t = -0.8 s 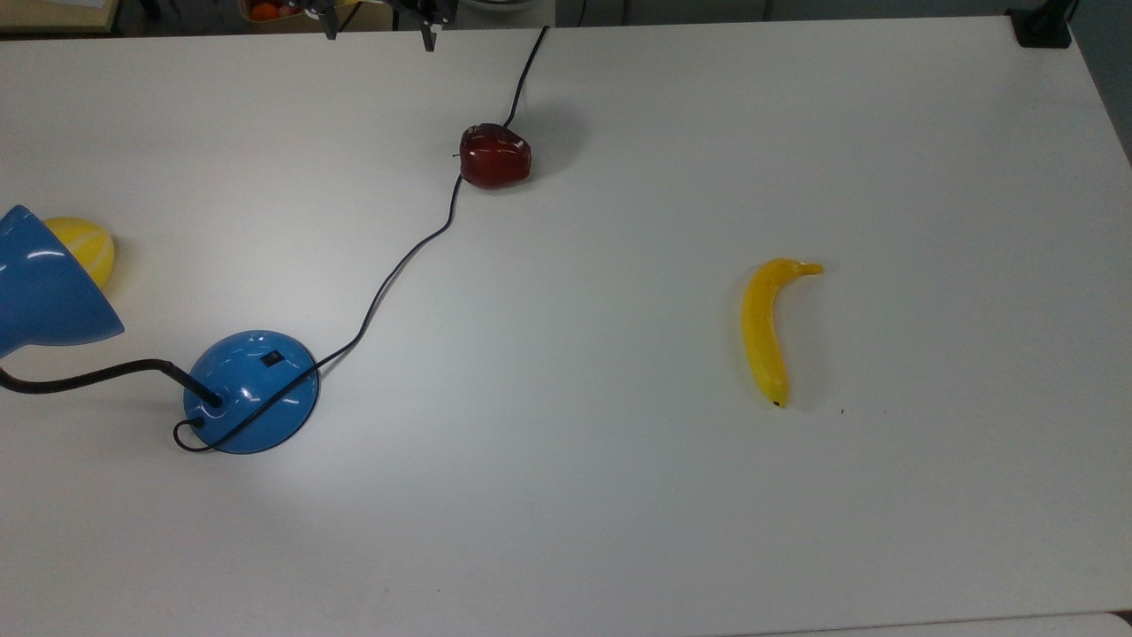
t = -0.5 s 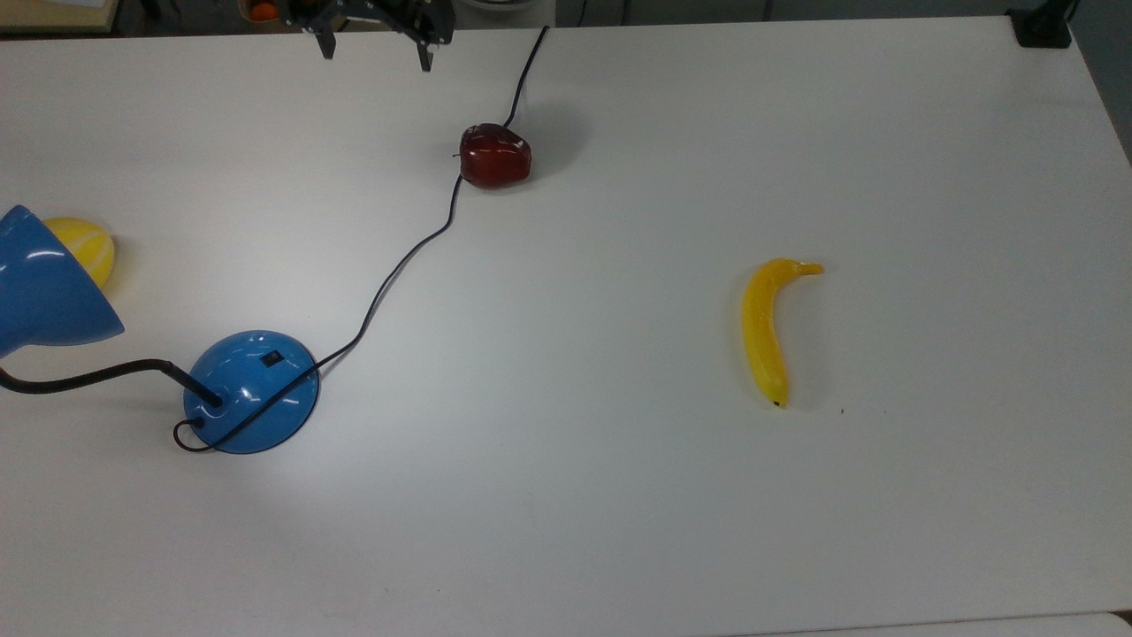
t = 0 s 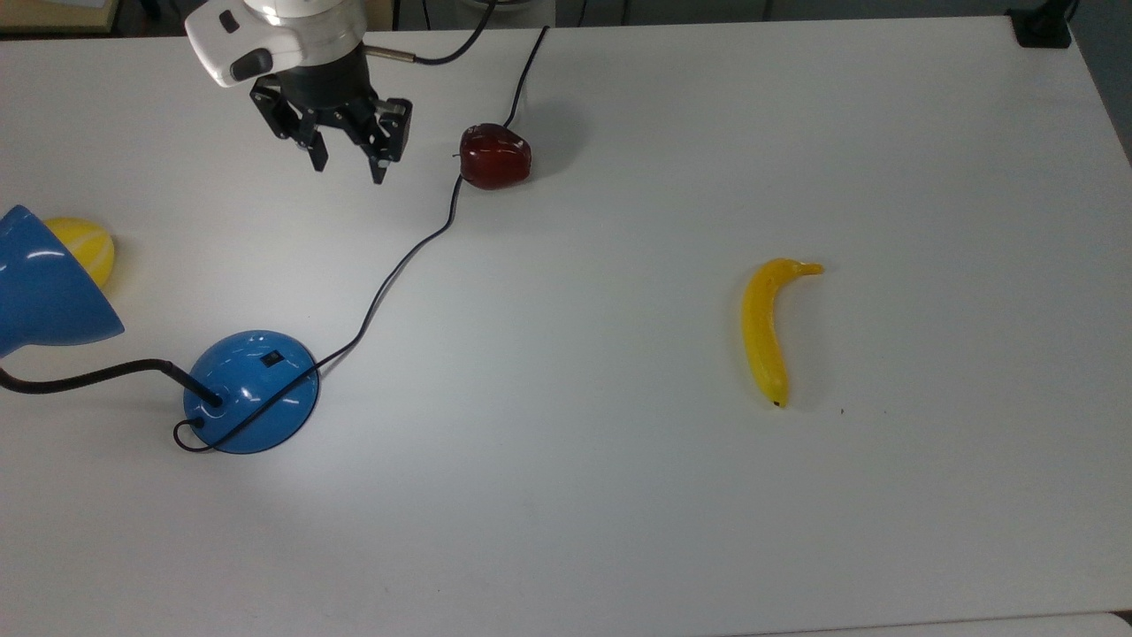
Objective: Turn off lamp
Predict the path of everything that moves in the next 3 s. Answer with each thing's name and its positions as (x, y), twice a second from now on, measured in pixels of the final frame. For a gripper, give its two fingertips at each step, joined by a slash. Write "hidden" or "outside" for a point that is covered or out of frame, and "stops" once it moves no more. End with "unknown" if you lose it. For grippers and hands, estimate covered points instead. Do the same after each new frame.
gripper: (323, 165)/(378, 177) (285, 261)/(296, 267) (251, 351)/(259, 357) (260, 367)/(268, 373) (274, 365)/(283, 370) (306, 348)/(314, 353) (328, 271)/(338, 276)

